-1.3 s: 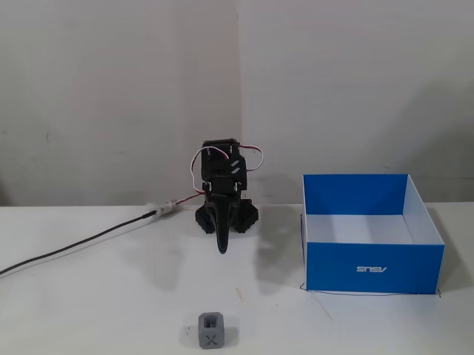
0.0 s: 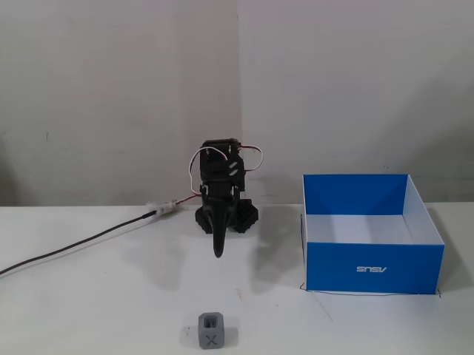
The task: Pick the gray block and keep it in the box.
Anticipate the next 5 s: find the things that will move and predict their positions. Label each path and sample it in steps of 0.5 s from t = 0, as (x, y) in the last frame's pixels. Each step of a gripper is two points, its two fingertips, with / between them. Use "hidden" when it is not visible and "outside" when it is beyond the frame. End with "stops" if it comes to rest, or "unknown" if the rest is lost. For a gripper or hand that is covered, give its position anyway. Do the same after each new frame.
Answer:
gray block: (211, 331) (211, 331) (211, 331) (211, 331) (212, 326) (247, 276) (290, 213) (332, 168) hidden hidden hidden
gripper: (221, 255)/(221, 255) (209, 227)/(209, 226) (202, 257)/(197, 257) (212, 295)/(205, 307) (213, 318)/(211, 332) (212, 297)/(211, 306) (265, 217)/(270, 217) (321, 172)/(330, 164) (364, 182)/(380, 171) (304, 197)/(304, 197) (217, 215)/(217, 214)

